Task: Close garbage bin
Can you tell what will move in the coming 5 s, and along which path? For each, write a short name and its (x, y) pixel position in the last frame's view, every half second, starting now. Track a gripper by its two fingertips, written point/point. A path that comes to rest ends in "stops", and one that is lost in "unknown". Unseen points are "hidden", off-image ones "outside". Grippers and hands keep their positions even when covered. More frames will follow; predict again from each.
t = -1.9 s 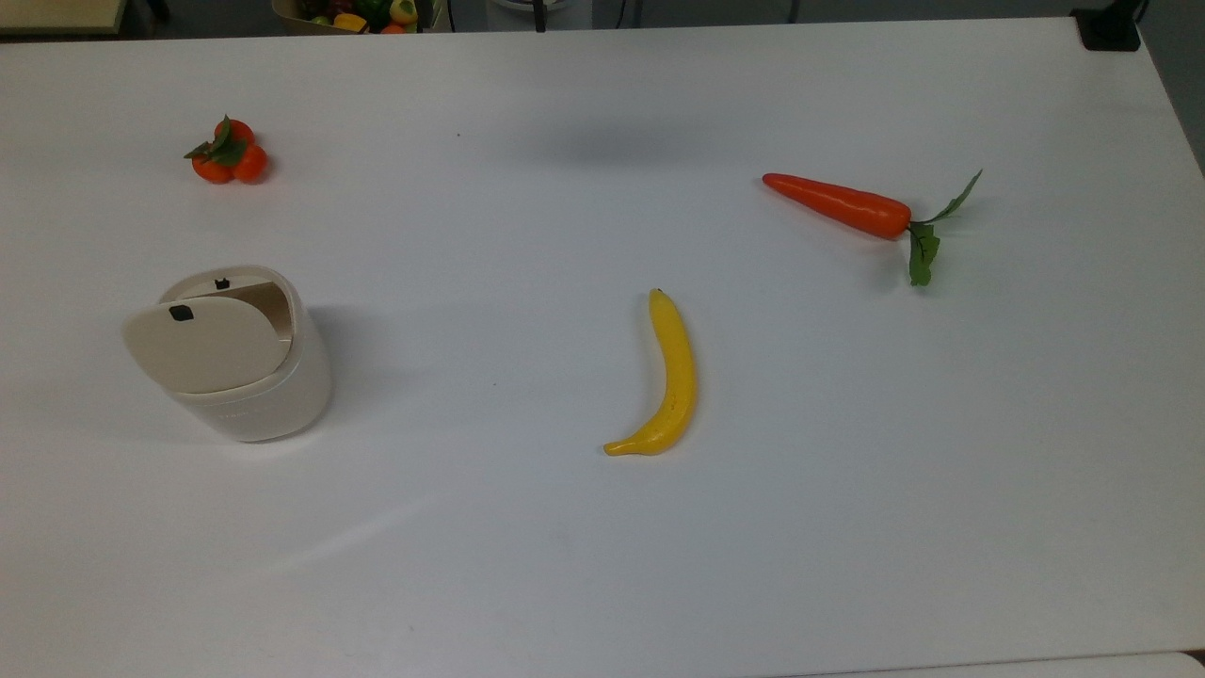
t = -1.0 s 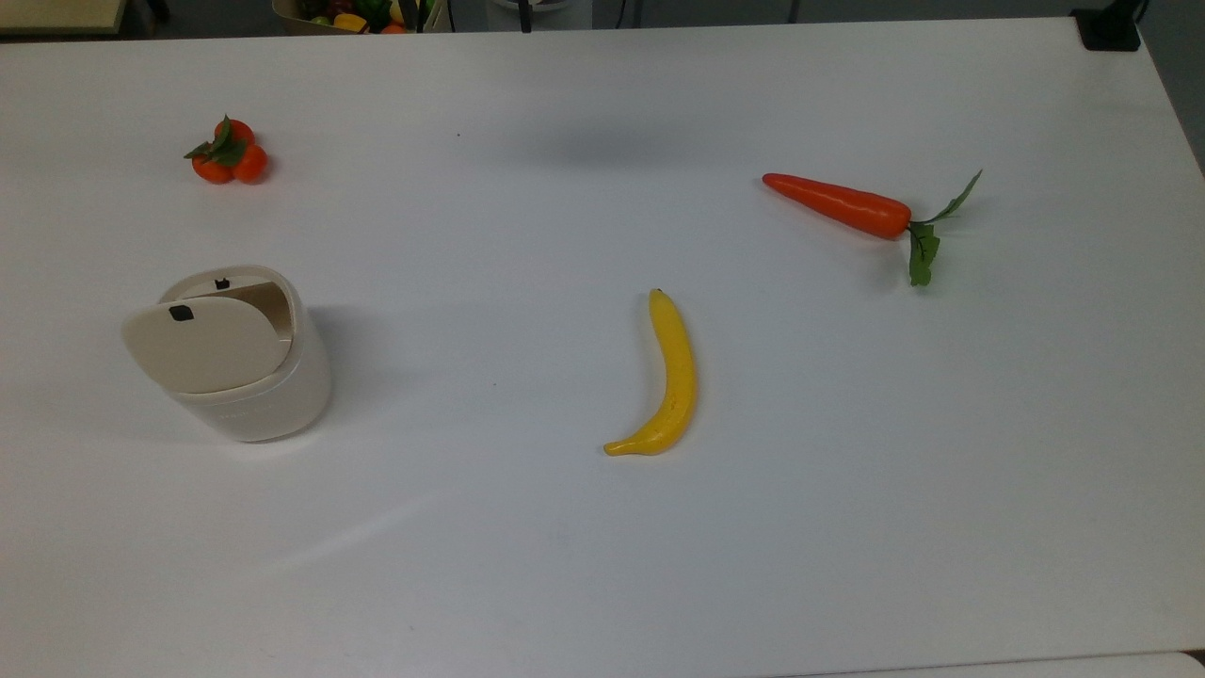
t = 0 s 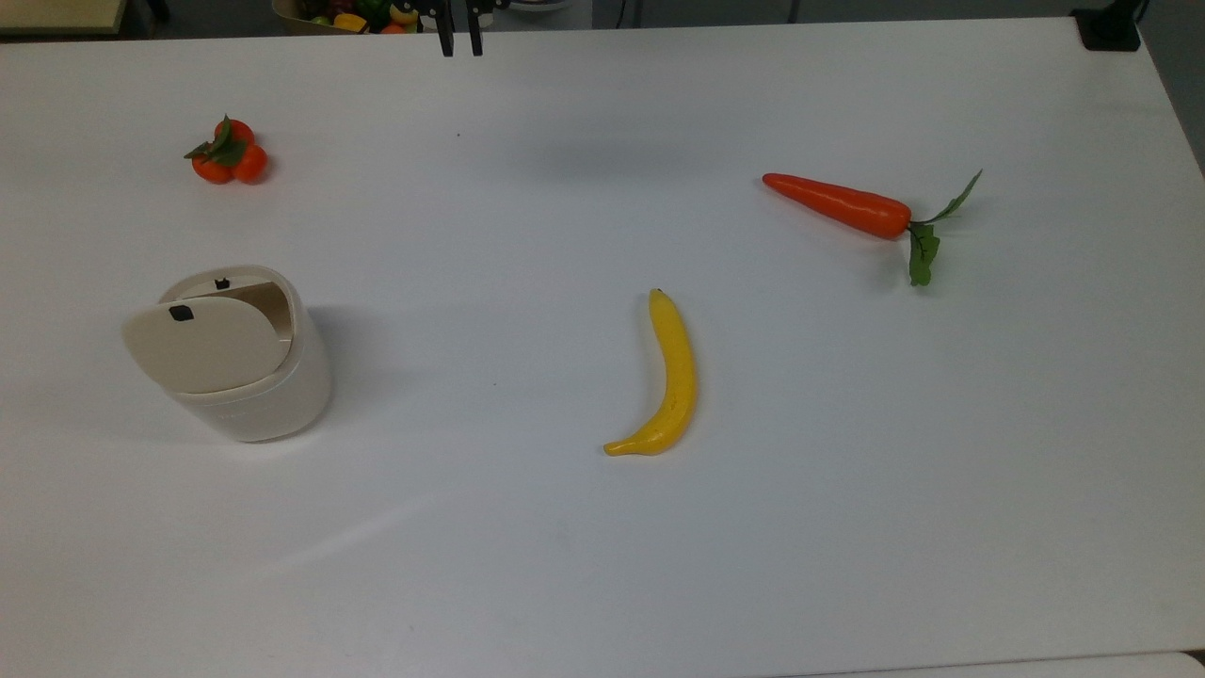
gripper: (450, 53)/(476, 52) (463, 59)/(464, 59) (451, 76)/(452, 76) (354, 143)/(354, 143) (254, 209)/(254, 209) (206, 296)/(207, 296) (191, 316)/(191, 316) (174, 317)/(174, 317) (176, 321)/(176, 322) (185, 321)/(185, 321) (201, 305)/(201, 305)

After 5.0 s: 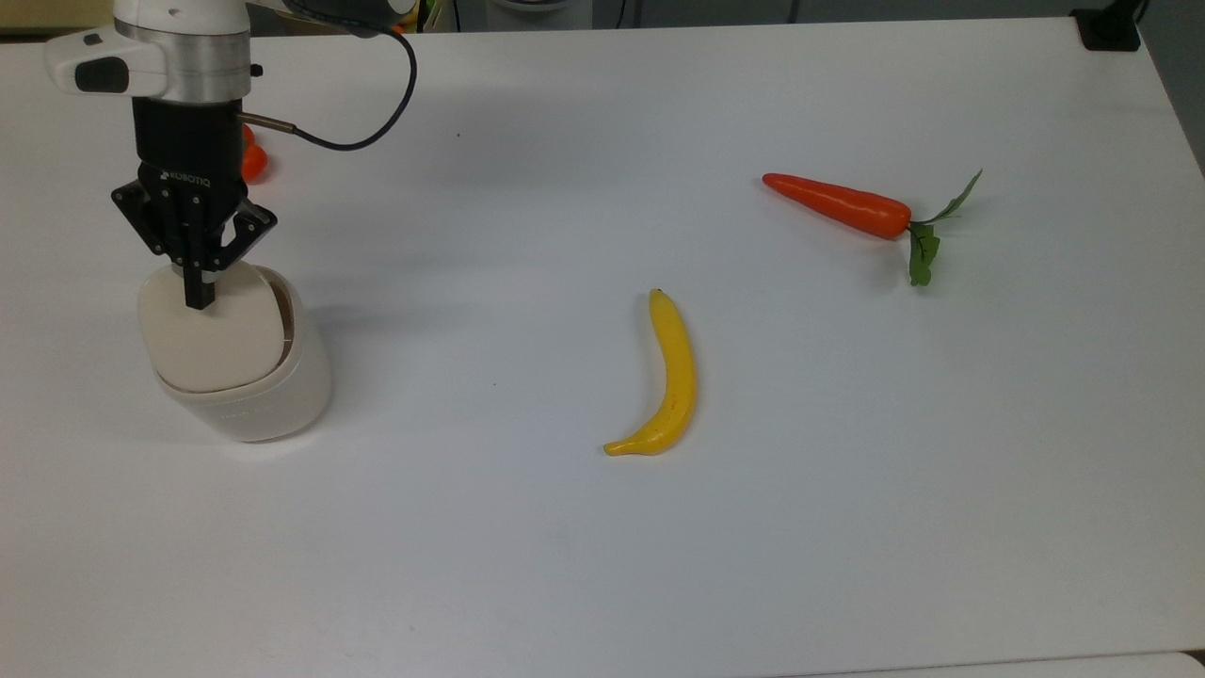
gripper: (199, 305)/(199, 305) (203, 299)/(203, 299) (210, 298)/(210, 298) (211, 298)/(211, 298) (211, 298)/(212, 298) (201, 273)/(201, 274) (230, 186)/(231, 186) (310, 101)/(310, 101) (412, 66)/(419, 66) (463, 32)/(549, 26) (451, 33)/(558, 28)

